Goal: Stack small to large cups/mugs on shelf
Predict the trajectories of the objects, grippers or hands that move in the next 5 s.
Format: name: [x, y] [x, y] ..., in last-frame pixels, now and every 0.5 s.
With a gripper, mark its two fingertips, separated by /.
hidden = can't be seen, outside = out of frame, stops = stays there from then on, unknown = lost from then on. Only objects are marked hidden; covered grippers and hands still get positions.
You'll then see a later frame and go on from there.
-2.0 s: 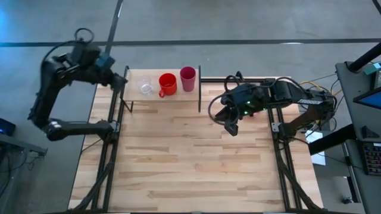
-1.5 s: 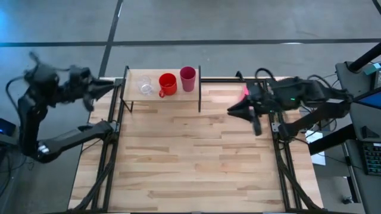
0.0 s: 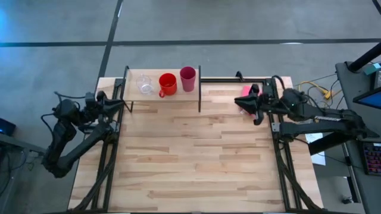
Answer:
robot's left gripper: [122, 101]/[122, 103] [130, 100]/[130, 102] [135, 98]/[135, 100] [138, 98]/[138, 100] [141, 99]/[141, 101] [146, 106]/[146, 108] [144, 101]/[144, 102] [142, 95]/[142, 97] [147, 103]/[147, 105] [150, 111]/[149, 113] [154, 116]/[154, 118]
robot's right gripper: [235, 101]/[235, 99] [243, 102]/[243, 100] [243, 105]/[243, 103] [252, 105]/[251, 104] [249, 106]/[248, 104] [245, 108]/[244, 107] stops

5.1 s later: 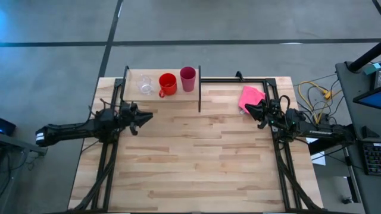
robot's right gripper: [245, 106]/[245, 105] [244, 108]/[244, 107] [249, 111]/[248, 109] [249, 118]/[248, 116] [247, 118]/[247, 117] [245, 122]/[244, 120] [243, 131]/[242, 129] [245, 138]/[244, 136] stops

